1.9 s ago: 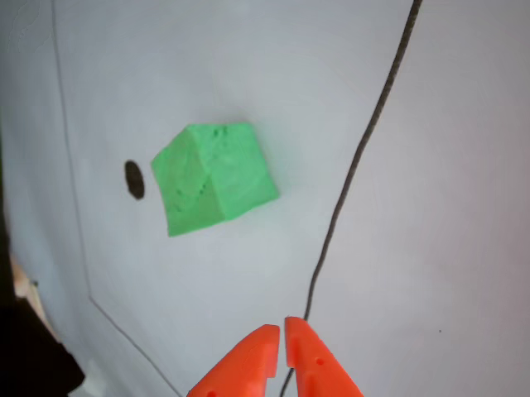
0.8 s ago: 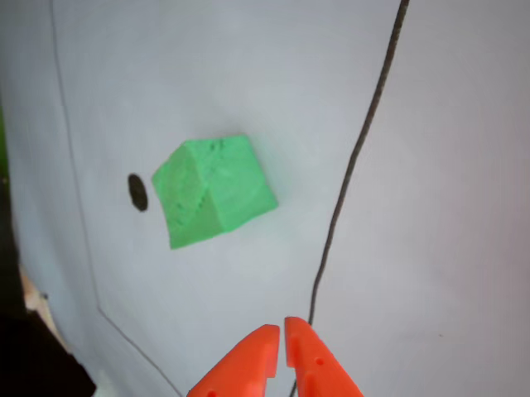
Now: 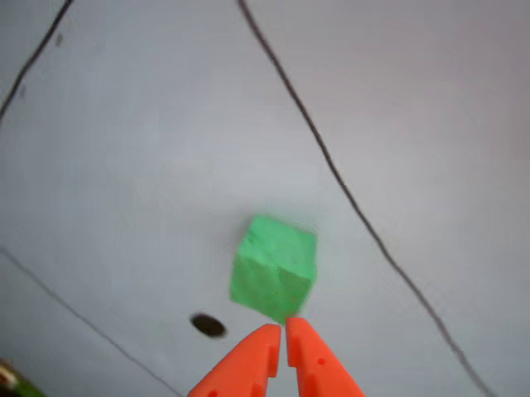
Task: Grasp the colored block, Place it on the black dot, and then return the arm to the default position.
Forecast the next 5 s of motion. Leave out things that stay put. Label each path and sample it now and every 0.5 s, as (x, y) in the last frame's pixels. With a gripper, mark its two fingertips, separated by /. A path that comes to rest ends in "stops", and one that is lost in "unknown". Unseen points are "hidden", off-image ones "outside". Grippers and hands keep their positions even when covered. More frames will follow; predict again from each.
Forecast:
green foam block: (273, 267) (289, 231) (280, 242) (271, 253) (258, 272) (230, 308) (206, 295) (207, 305) (223, 319) (252, 322) (252, 322)
orange gripper: (275, 325)/(292, 318) (276, 325)/(292, 317) (235, 321)/(292, 316) (195, 317)/(292, 316) (143, 317)/(292, 316) (66, 328)/(292, 315) (72, 329)/(292, 318) (81, 327)/(292, 318) (139, 318)/(292, 318) (192, 322)/(295, 320) (192, 322)/(295, 320)

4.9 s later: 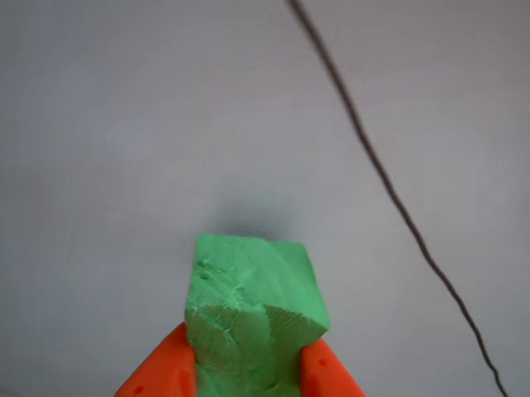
green foam block: (252, 322) (252, 322) (252, 322) (252, 322) (252, 322) (252, 322) (252, 322) (252, 322) (252, 322) (232, 312) (212, 302)
orange gripper: (192, 322)/(295, 320) (192, 322)/(295, 320) (192, 322)/(295, 320) (192, 322)/(295, 320) (192, 322)/(295, 320) (192, 322)/(295, 320) (192, 322)/(295, 320) (192, 322)/(295, 320) (192, 322)/(295, 320) (128, 328)/(293, 318) (65, 335)/(291, 316)

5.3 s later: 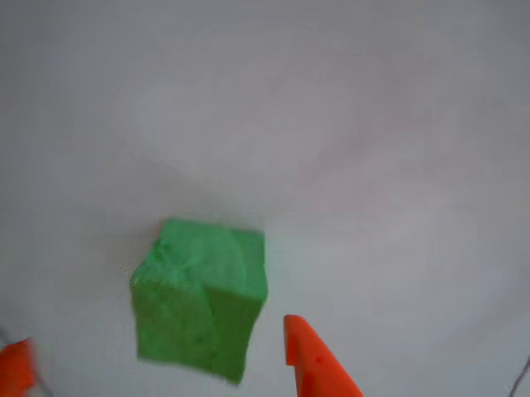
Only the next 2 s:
green foam block: (200, 296) (206, 231) (212, 190) (224, 175) (230, 181)
orange gripper: (26, 339)/(290, 315) (0, 358)/(290, 316) stops

